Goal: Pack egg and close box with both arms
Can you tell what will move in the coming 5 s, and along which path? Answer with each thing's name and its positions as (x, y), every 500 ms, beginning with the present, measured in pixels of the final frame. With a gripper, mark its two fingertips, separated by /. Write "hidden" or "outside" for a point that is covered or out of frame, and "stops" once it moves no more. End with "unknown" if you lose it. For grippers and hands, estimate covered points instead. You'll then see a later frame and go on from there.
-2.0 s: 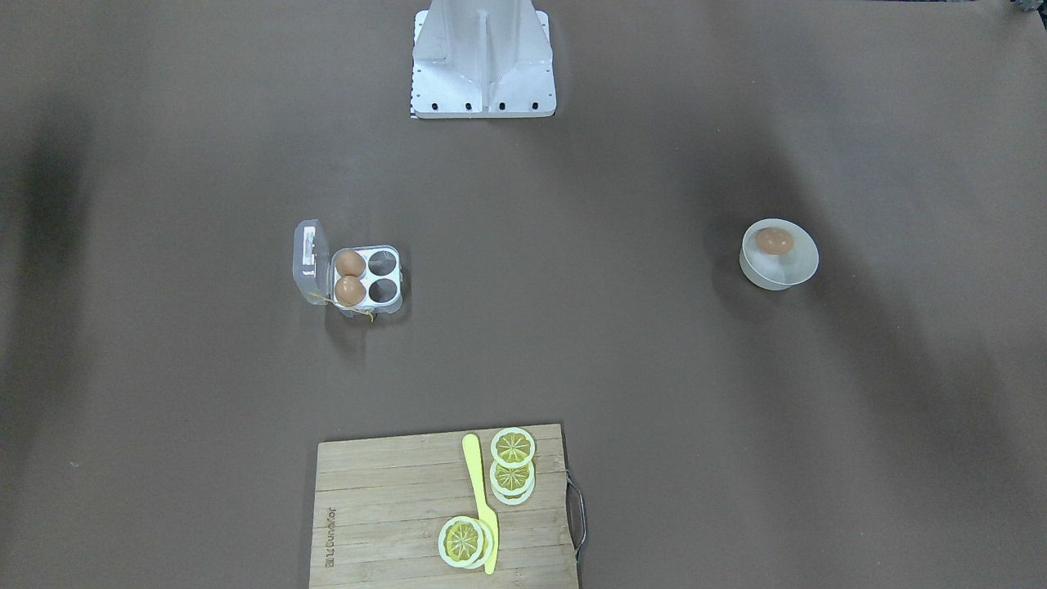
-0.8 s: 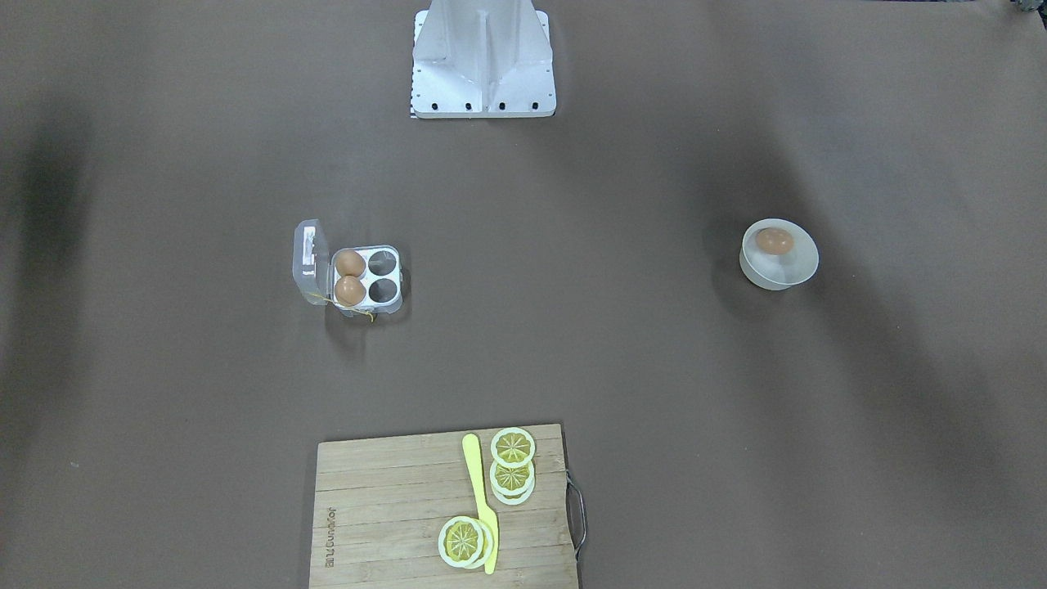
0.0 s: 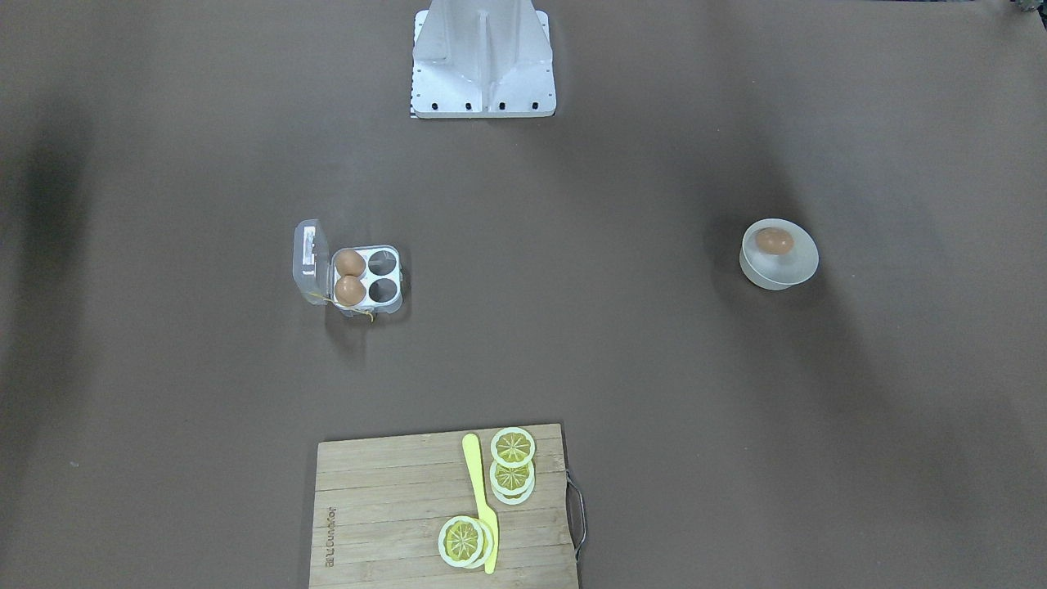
robot's left gripper: outside outside outside/(1023, 272) (994, 287)/(934, 271) (929, 290)/(872, 266) (875, 269)/(822, 243) (846, 257)/(796, 229) (850, 260)/(800, 229) (855, 264)/(808, 226) (840, 265)/(801, 224) (814, 265)/(780, 225)

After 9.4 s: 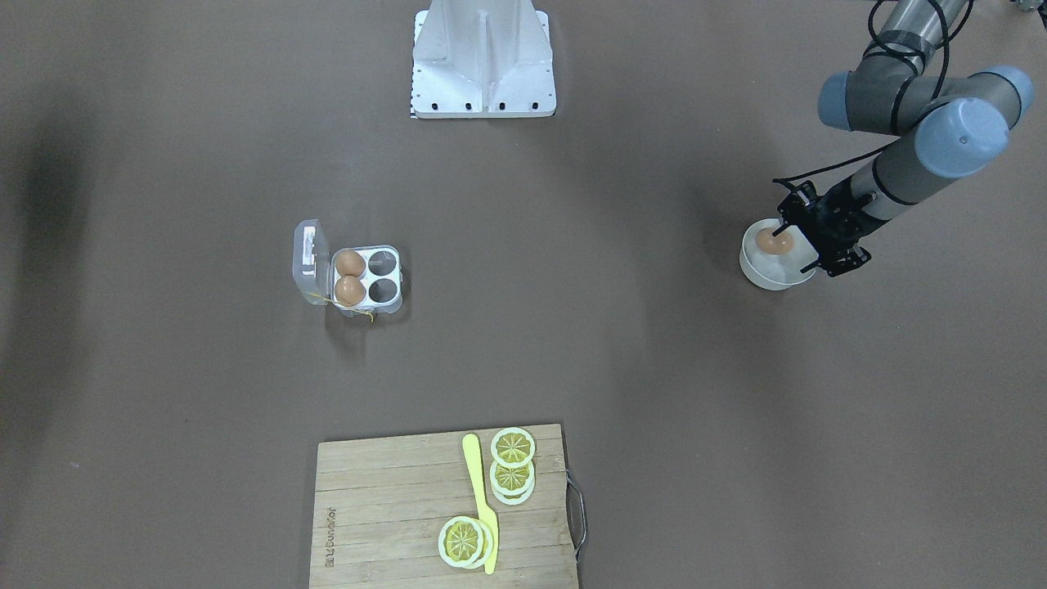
brown egg: (774, 240) (777, 243) (780, 246) (782, 249) (783, 251) (781, 253) (775, 248) (769, 243) (750, 241) (696, 237) (634, 232)
robot's left gripper: (802, 269)/(777, 235) (800, 270)/(774, 237) (792, 270)/(767, 236) (797, 271)/(771, 238) (795, 273)/(770, 241) (791, 269)/(770, 243) (787, 266)/(769, 243) (776, 259)/(757, 236) (760, 256)/(740, 233) (719, 258)/(698, 235) (651, 253)/(627, 231)

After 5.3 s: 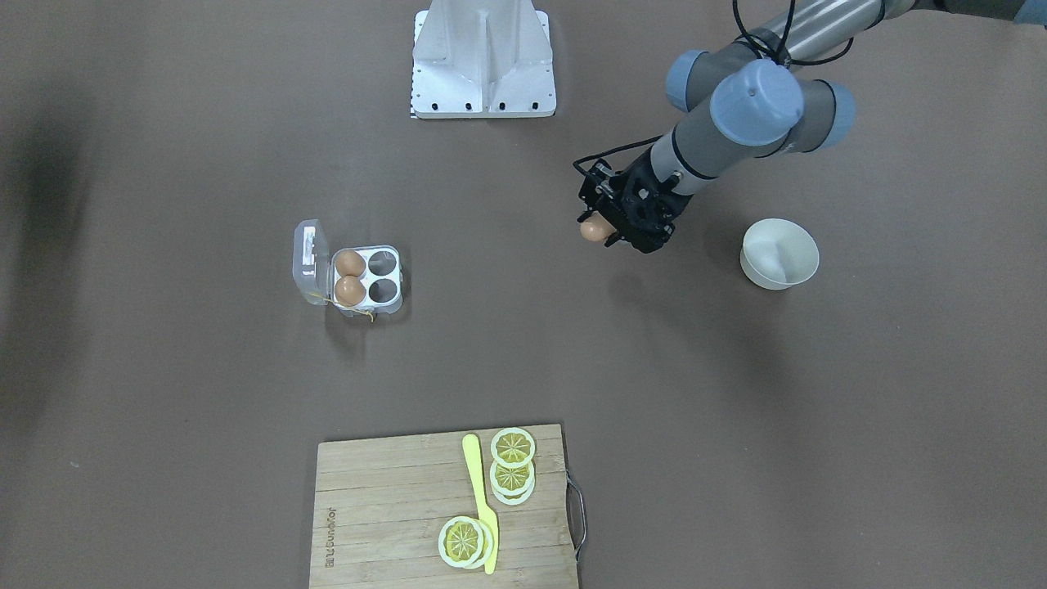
brown egg: (595, 229) (527, 222) (459, 216) (419, 223) (384, 233) (379, 241) (377, 249) (375, 256) stops
robot's left gripper: (600, 240)/(576, 218) (528, 222)/(503, 201) (466, 226)/(439, 207) (434, 229)/(406, 210) (400, 244)/(372, 225) (385, 256)/(357, 238) (388, 267)/(360, 250) (389, 270)/(361, 253) (391, 270)/(360, 251) (394, 271)/(358, 249) (411, 266)/(359, 233)

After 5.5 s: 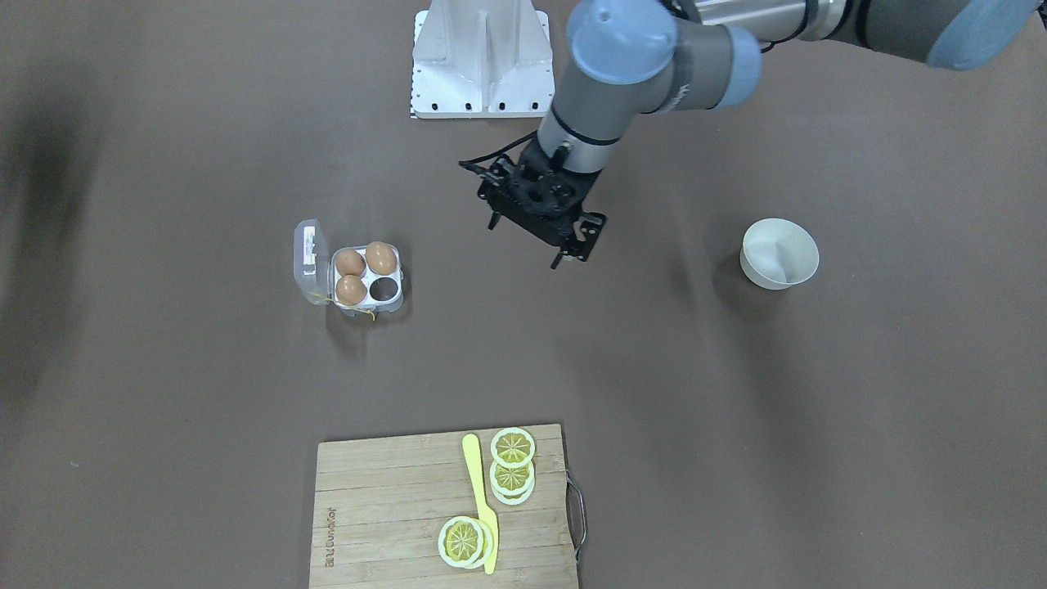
robot's left gripper: (550, 264)/(495, 228) (741, 281)/(682, 243) (912, 268)/(845, 236) (1018, 239)/(950, 215) outside/(1007, 198) outside/(1016, 193) outside/(1020, 191) outside/(1021, 188) outside/(1025, 185) outside/(1027, 183) outside/(1033, 183)
robot's right gripper: outside outside outside outside outside (46, 206)/outside (77, 195)/(36, 205) (88, 195)/(70, 202) (128, 207)/(128, 207) (170, 242)/(170, 242) (226, 258)/(226, 258)

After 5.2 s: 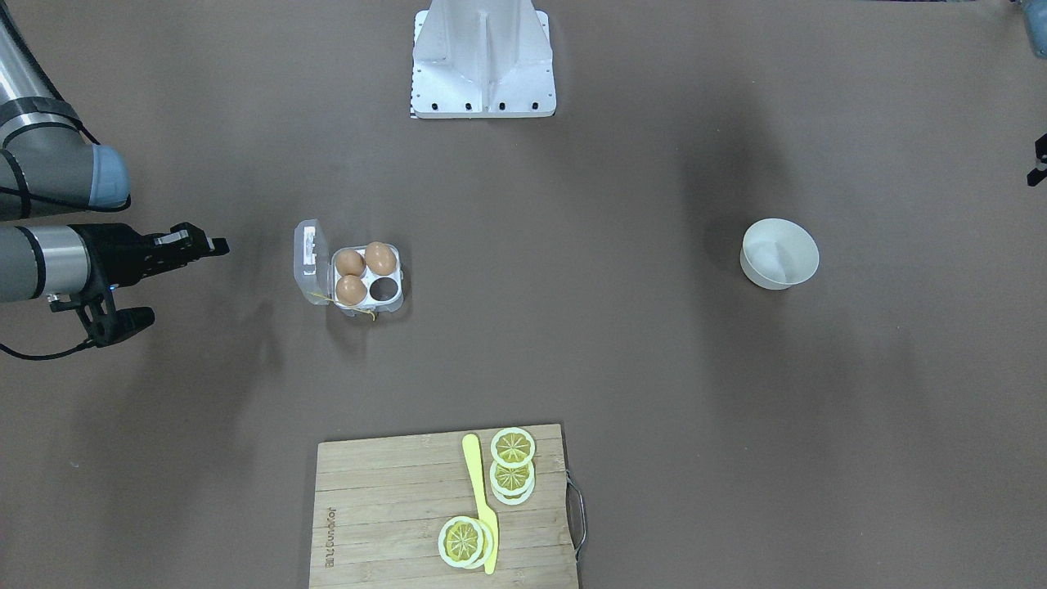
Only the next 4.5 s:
robot's left gripper: outside/(1036, 183) outside/(1039, 182) outside/(1040, 182) outside/(1043, 182) outside outside stops
robot's right gripper: (245, 260)/(245, 260) (282, 267)/(282, 267) (297, 286)/(297, 286) (312, 297)/(312, 297) (333, 305)/(333, 305) (352, 301)/(352, 301) (343, 302)/(343, 302) (266, 312)/(265, 312) (173, 325)/(143, 330) (67, 321)/(22, 322)

